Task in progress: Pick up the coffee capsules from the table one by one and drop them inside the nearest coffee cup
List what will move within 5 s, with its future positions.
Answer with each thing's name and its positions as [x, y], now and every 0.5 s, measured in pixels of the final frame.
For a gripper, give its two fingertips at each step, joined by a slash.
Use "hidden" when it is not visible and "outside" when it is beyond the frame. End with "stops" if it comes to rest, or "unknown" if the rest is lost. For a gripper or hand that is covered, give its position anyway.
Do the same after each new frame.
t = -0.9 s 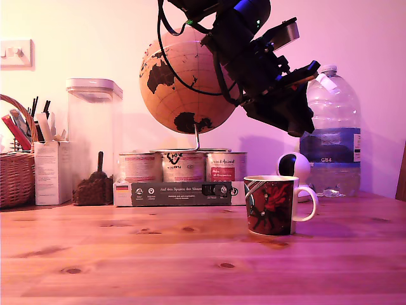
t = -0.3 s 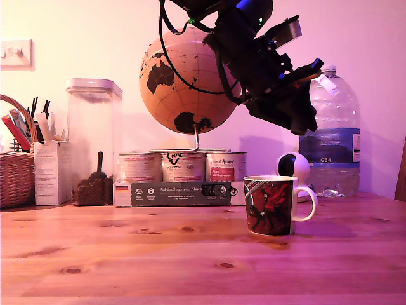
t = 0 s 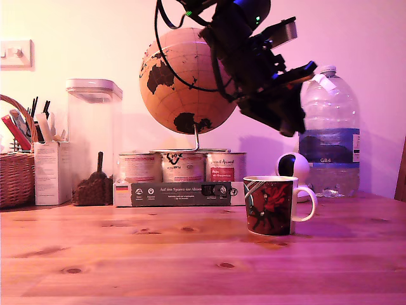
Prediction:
dark coffee capsule: [288, 129] [266, 127] [258, 141] [260, 134] [261, 134] [262, 156] [265, 166] hidden hidden hidden hidden
gripper: [290, 133]/[301, 131] [269, 131]/[280, 130] [262, 145]/[272, 146] [261, 146]/[271, 147] [263, 135]/[273, 135] [267, 169]/[277, 170] [265, 174]/[275, 175] [274, 172]/[285, 173] [262, 170]/[295, 174] [278, 165]/[297, 167] [299, 101]/[299, 101]

